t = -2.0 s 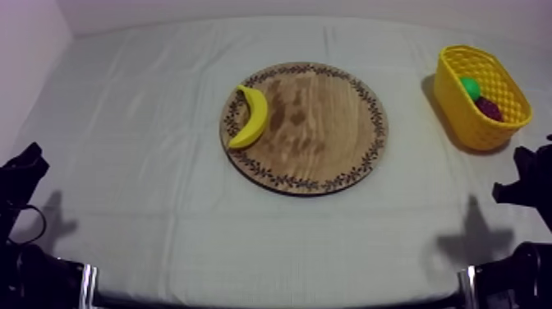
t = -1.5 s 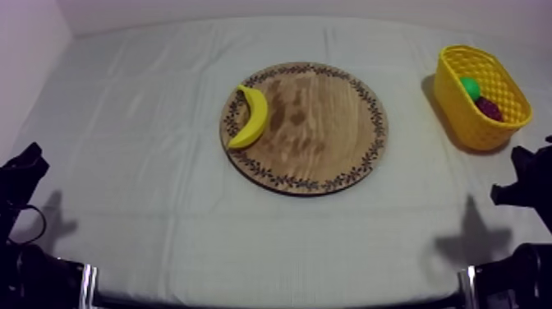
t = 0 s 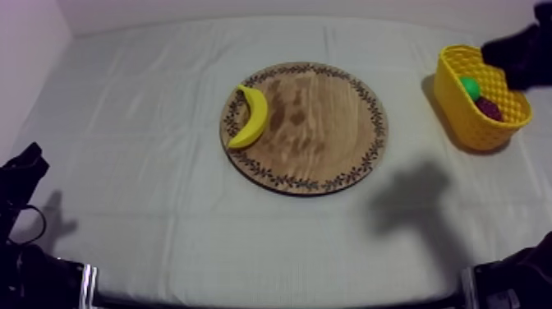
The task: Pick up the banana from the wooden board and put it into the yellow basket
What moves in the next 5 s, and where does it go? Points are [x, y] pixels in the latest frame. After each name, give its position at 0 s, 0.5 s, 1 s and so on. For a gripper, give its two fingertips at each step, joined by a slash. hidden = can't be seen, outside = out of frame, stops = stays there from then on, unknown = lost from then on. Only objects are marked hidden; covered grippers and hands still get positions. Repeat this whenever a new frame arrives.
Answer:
yellow banana: [254, 118] [254, 118] [254, 118] [254, 118] [254, 118] [254, 118] [254, 118] [254, 118] [254, 117] [254, 108] [261, 85]
robot's right gripper: [488, 47]/[489, 46] outside [322, 6]/[322, 6] [275, 56]/[276, 55] [249, 60]/[286, 51] [237, 69]/[299, 56] [234, 96]/[291, 83] [235, 111]/[286, 100] [247, 116]/[282, 109] [250, 115]/[271, 110] [248, 77]/[272, 73]

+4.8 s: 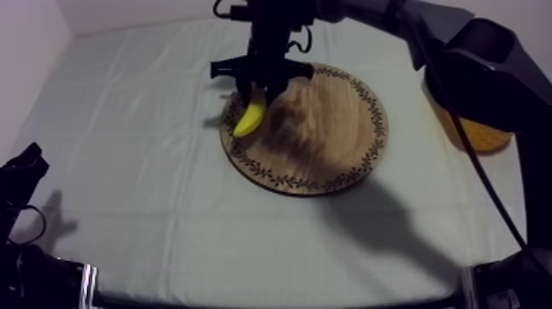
yellow banana: [254, 104] [270, 57] [325, 40] [408, 44] [490, 48] [509, 66] [498, 86] [489, 96] stops
robot's right gripper: [248, 97]/[271, 92] [254, 43]/[281, 39] [313, 26]/[338, 23] [405, 29]/[428, 28] [480, 43]/[500, 43] [503, 59]/[521, 59] [483, 82]/[501, 81] [469, 82]/[509, 83] [485, 72]/[527, 77] [517, 79]/[544, 82] [525, 115]/[534, 115]

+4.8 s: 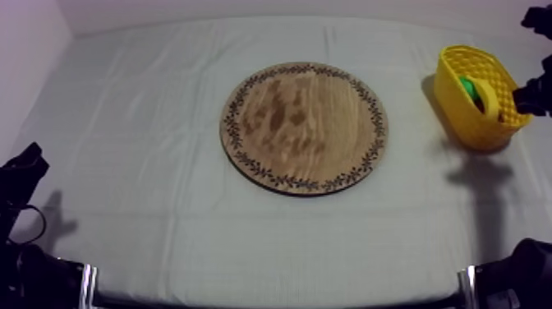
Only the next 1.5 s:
robot's right gripper: [521, 102]/[538, 102] [525, 138]/[526, 138] [516, 164]/[516, 164] [518, 152]/[518, 152]

